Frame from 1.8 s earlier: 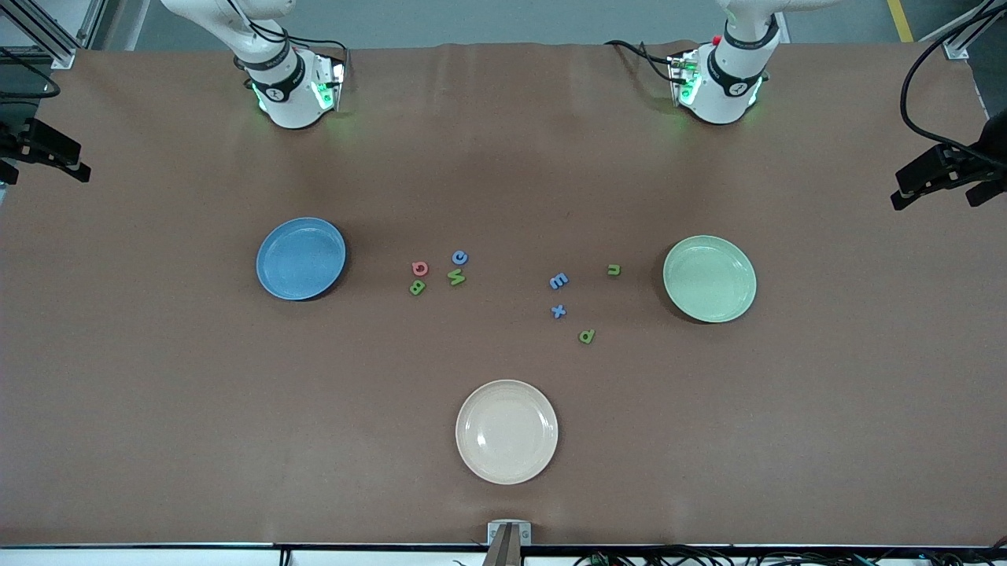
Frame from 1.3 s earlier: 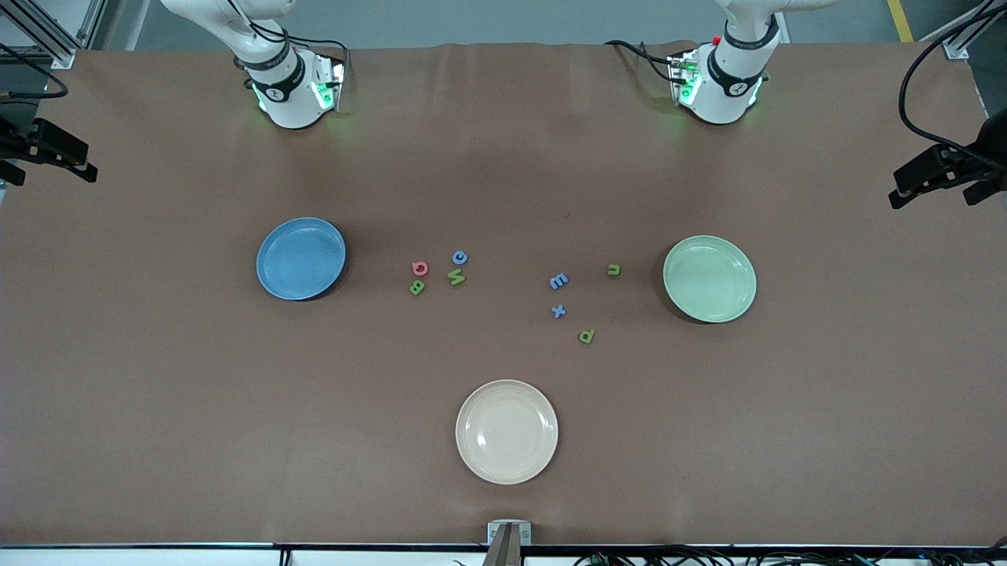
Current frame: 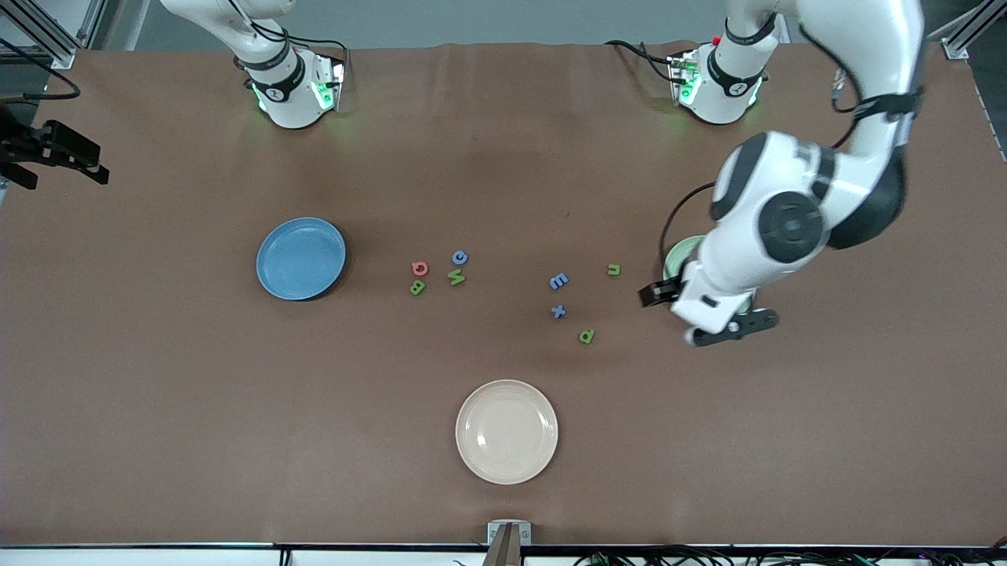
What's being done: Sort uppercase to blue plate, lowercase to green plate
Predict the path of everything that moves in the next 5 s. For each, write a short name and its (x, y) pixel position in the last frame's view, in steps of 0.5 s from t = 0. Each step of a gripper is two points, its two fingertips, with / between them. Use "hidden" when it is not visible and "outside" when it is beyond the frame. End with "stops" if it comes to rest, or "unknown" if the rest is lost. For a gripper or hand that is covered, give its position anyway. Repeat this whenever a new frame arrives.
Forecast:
robot's left gripper: (652, 302)/(699, 288) (584, 338)/(621, 317) (583, 345)/(612, 326) (579, 348)/(606, 330) (575, 346)/(601, 328) (573, 345)/(599, 327) (575, 343)/(596, 329) (579, 342)/(592, 333) (593, 344)/(607, 334) (638, 325)/(653, 315) (685, 289)/(702, 283)
robot's right gripper: (39, 184)/(106, 179) (43, 188)/(109, 182) (44, 182)/(108, 177) (46, 202)/(108, 199) (93, 248)/(148, 246) (176, 245)/(226, 257) (224, 241)/(269, 259) (274, 219)/(315, 246) (287, 229)/(320, 260) (363, 236)/(390, 267) (396, 249)/(419, 274)

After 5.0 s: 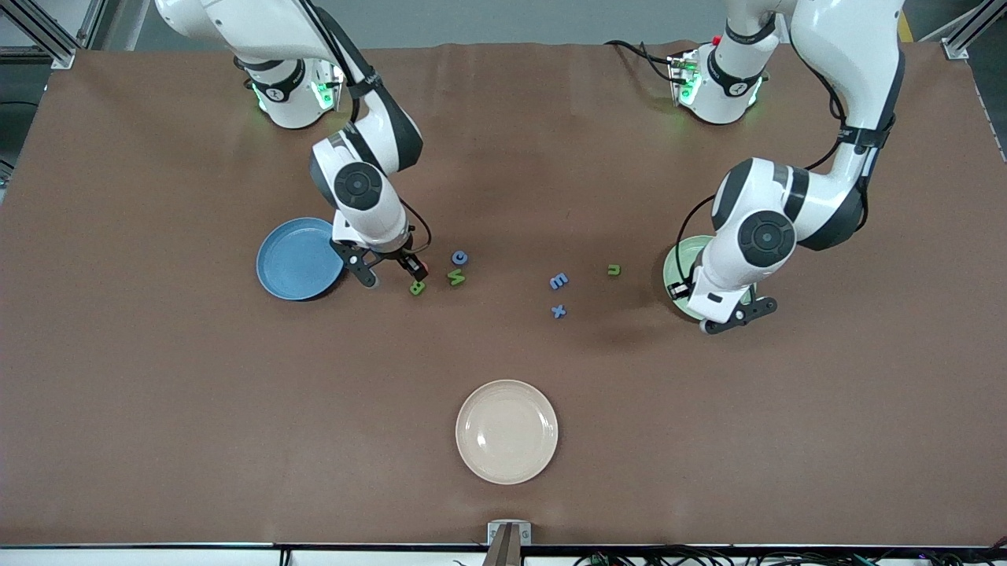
robot's left gripper: (683, 291)/(700, 285) (689, 275)/(706, 271) (686, 271)/(702, 267) (685, 266)/(701, 262) (682, 265)/(703, 261) (656, 275)/(696, 270) (602, 267)/(642, 268) (602, 265)/(630, 264) (601, 262)/(625, 262) (600, 269)/(621, 270) (606, 271)/(617, 271)
robot's right gripper: (394, 249)/(418, 274) (404, 251)/(427, 274) (409, 256)/(428, 274) (410, 257)/(428, 275) (410, 259)/(428, 277) (415, 264)/(426, 276) (396, 258)/(408, 270) (315, 244)/(330, 256) (297, 237)/(315, 251) (302, 233)/(335, 260) (356, 248)/(383, 279)

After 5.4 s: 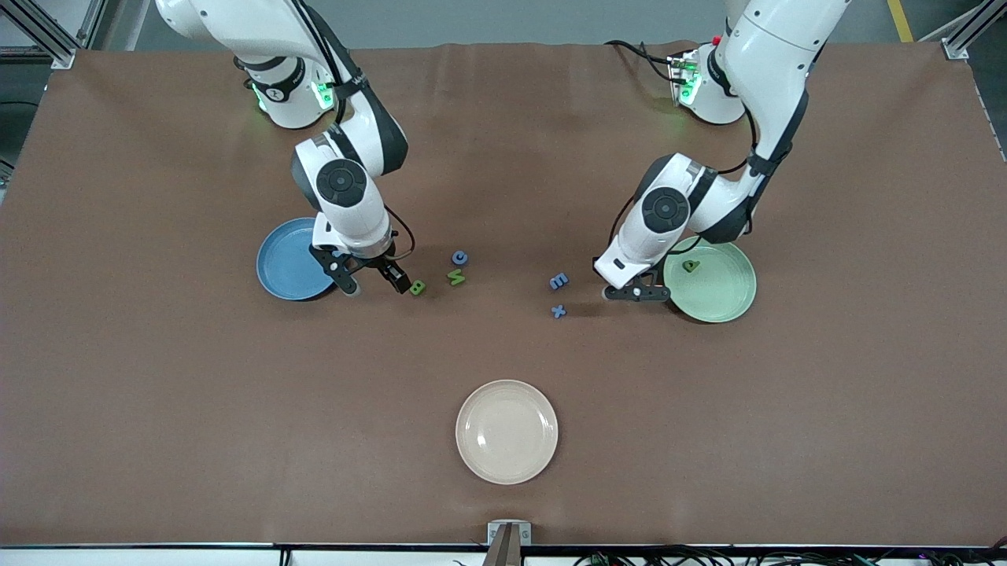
green letter B: (417, 288) hidden hidden (417, 288) (417, 288) (417, 288) (415, 288) (411, 288) hidden hidden (310, 256)
robot's left gripper: (611, 277)/(622, 277) (658, 275)/(670, 277) (697, 267)/(709, 270) (709, 259)/(720, 264) (711, 263)/(722, 267) (708, 263)/(722, 268) (687, 265)/(727, 276) (629, 269)/(670, 265) (566, 276)/(602, 261) (544, 297)/(575, 275) (544, 302)/(573, 279)
robot's right gripper: (374, 260)/(400, 289) (390, 271)/(417, 295) (398, 269)/(427, 291) (403, 272)/(431, 294) (411, 277)/(427, 289) (410, 278)/(425, 290) (411, 280)/(425, 291) (408, 283)/(417, 290) (356, 258)/(366, 264) (294, 239)/(306, 246) (304, 237)/(335, 260)

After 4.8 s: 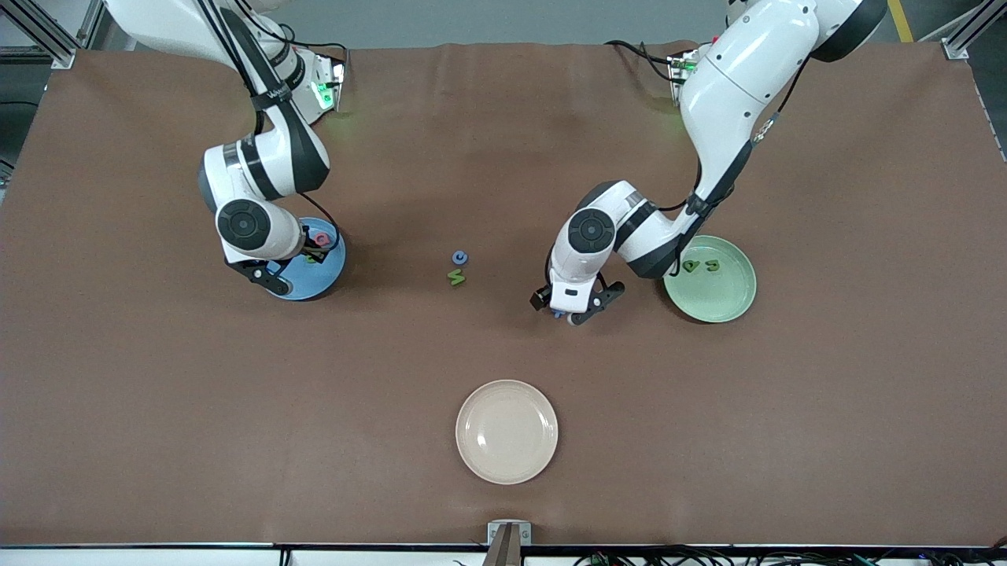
robot's left gripper: (543, 303)/(573, 280) (547, 297)/(573, 277) (544, 295)/(570, 275) (545, 292)/(570, 273) (548, 289)/(567, 274) (549, 287)/(562, 277) (550, 290)/(564, 280) (583, 286)/(601, 281) (649, 284)/(667, 284) (693, 285)/(711, 287) (695, 282)/(712, 285)
robot's right gripper: (292, 236)/(316, 250) (353, 240)/(384, 267) (394, 256)/(429, 274) (405, 267)/(446, 273) (430, 275)/(470, 275) (431, 278)/(466, 277) (442, 274)/(472, 272) (446, 276)/(471, 274) (448, 279)/(465, 278) (430, 282)/(445, 281) (377, 276)/(393, 276)

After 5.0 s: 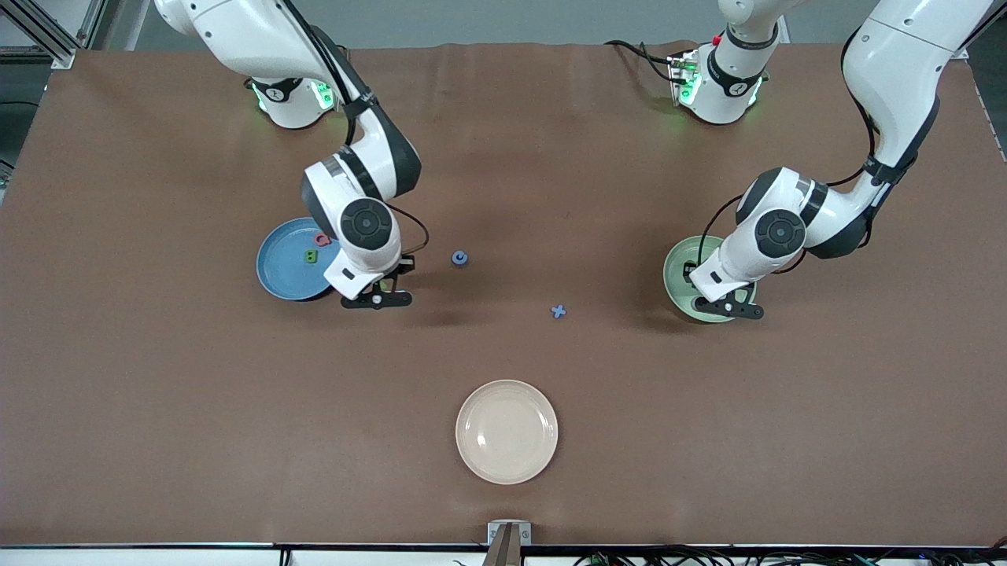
robot's left gripper: (695, 282)/(712, 285) (691, 281)/(708, 284) (687, 282)/(715, 287) (669, 287)/(710, 287) (609, 297)/(648, 284) (566, 318)/(600, 299) (547, 326)/(580, 309) (551, 324)/(576, 310) (544, 319)/(569, 306) (546, 315)/(562, 307) (549, 314)/(559, 309)
robot's right gripper: (372, 273)/(387, 272) (283, 233)/(300, 235) (308, 238)/(347, 255) (394, 243)/(428, 266) (432, 240)/(465, 260) (445, 238)/(476, 256) (444, 247)/(471, 264) (449, 250)/(470, 263) (454, 254)/(465, 261) (397, 254)/(410, 261) (327, 238)/(342, 245)

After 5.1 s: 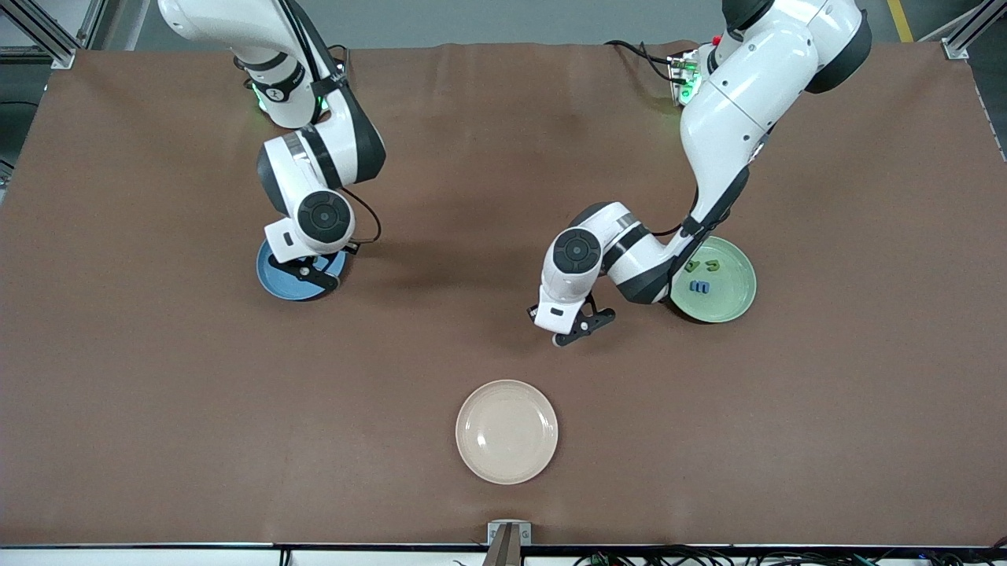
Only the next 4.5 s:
robot's left gripper: (550, 315)/(560, 310) (586, 318)/(597, 314) (664, 293)/(677, 292) (725, 283)/(737, 283) (719, 288)/(731, 289) (718, 287)/(730, 289) (715, 290)/(751, 294) (745, 286)/(792, 286) (757, 289)/(804, 286) (777, 281)/(822, 284)
robot's right gripper: (313, 233)/(328, 240) (290, 228)/(320, 241) (267, 238)/(311, 256) (204, 246)/(257, 254) (108, 249)/(168, 250) (50, 228)/(109, 231) outside/(61, 206) (15, 192)/(76, 193) (13, 182)/(76, 181) (22, 158)/(85, 153)

